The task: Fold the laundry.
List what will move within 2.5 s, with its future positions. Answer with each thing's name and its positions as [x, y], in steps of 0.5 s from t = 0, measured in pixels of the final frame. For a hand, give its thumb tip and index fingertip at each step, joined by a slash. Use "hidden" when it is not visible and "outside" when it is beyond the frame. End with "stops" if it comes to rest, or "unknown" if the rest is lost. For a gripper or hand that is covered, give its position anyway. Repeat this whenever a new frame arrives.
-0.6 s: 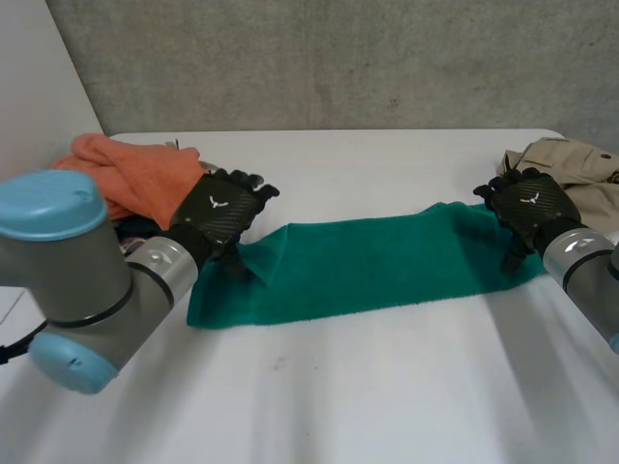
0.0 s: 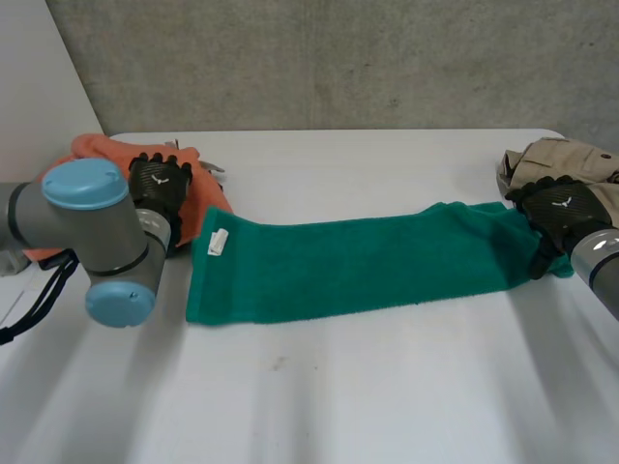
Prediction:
green towel: [375, 265] [375, 265] [392, 264] [401, 271] [387, 274] [373, 277]
left robot hand: [175, 245]/[188, 167] [205, 254]/[224, 169] [203, 257]/[223, 170] [182, 254]/[199, 160] [225, 263]/[244, 176] [267, 273]/[288, 193]
right robot hand: [534, 276]/[507, 196] [560, 291]/[531, 238] [596, 261]/[579, 236] [441, 232]/[395, 192] [442, 265]/[406, 221] [443, 299]/[417, 249]

